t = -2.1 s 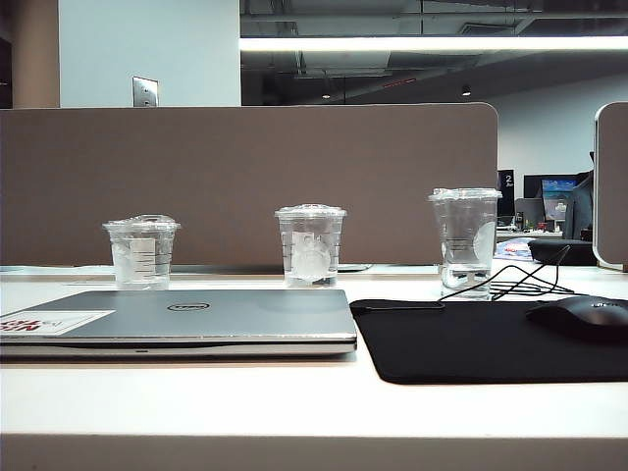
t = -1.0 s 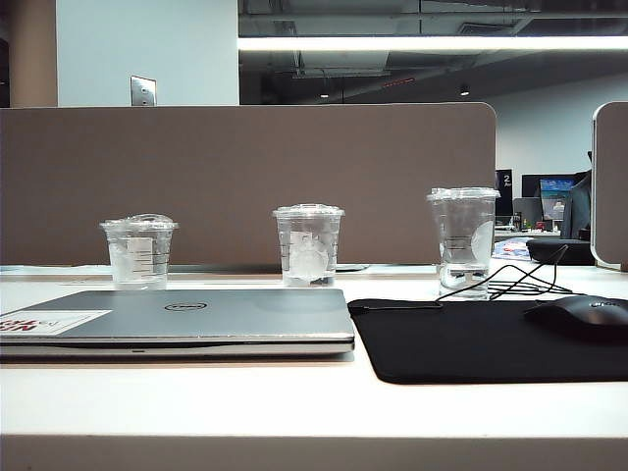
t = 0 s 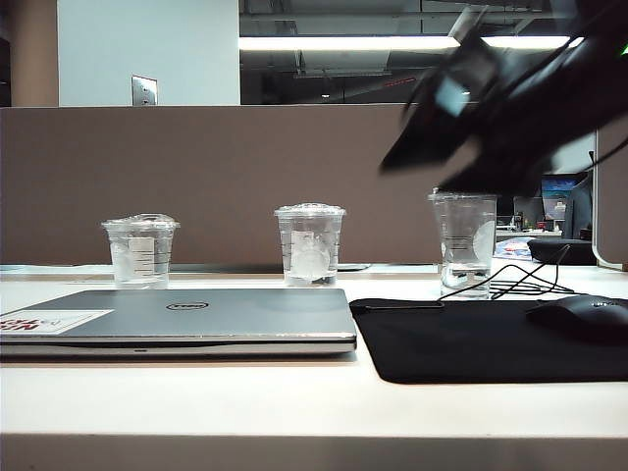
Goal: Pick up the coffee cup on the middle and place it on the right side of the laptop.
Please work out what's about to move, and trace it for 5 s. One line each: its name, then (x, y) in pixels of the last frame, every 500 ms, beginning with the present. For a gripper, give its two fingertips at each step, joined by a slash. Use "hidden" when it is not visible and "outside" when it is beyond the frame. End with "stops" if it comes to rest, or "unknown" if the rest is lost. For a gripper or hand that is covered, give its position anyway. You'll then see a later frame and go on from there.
clear lidded plastic coffee cup: (310, 245) (310, 245) (305, 245) (297, 244) (297, 244) (297, 244) (297, 245) (296, 245) (296, 237) (296, 208) (311, 211)
robot's right gripper: (394, 160)/(450, 183) (321, 232)/(367, 241) (304, 252)/(347, 258) (285, 273)/(329, 278) (282, 263)/(325, 267) (277, 266)/(320, 271) (277, 269)/(320, 274) (282, 268)/(315, 273) (280, 250)/(314, 259) (279, 223)/(313, 233) (293, 226)/(329, 236)

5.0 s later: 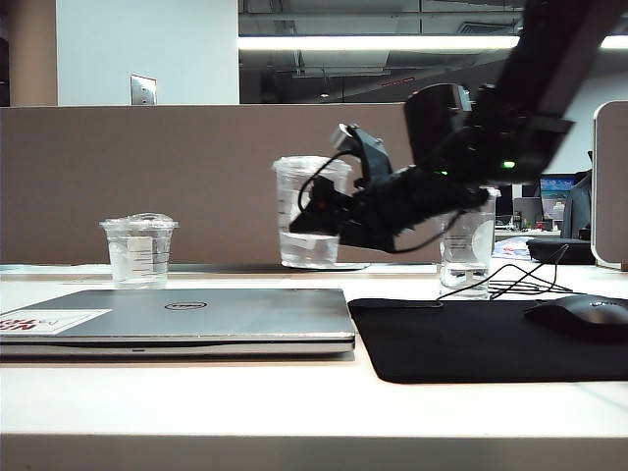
clear lidded plastic coffee cup: (311, 211) (355, 222) (391, 236) (408, 252) (412, 260) stops
robot's right gripper: (294, 226)/(330, 237) (339, 219)/(379, 229) (373, 256)/(418, 264) (388, 271)/(436, 279) (389, 279)/(438, 286) (384, 277)/(445, 288) (407, 235)/(471, 251) (453, 189)/(470, 198) (508, 58)/(508, 58) (491, 3)/(492, 3) (552, 4)/(552, 4)

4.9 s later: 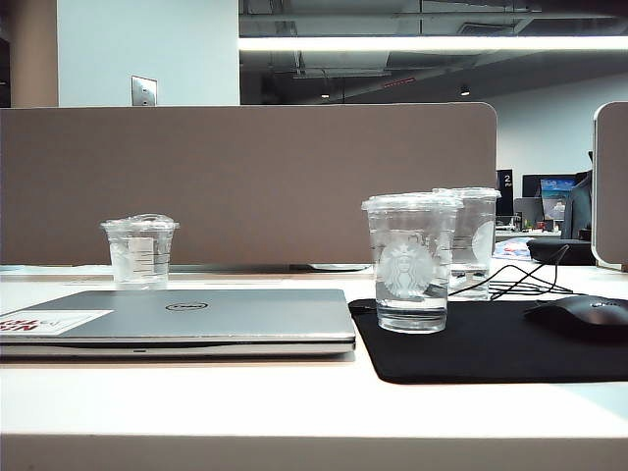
robot's right gripper: outside (560, 4)/(560, 5) (560, 4)/(560, 5) outside outside outside outside outside outside stops

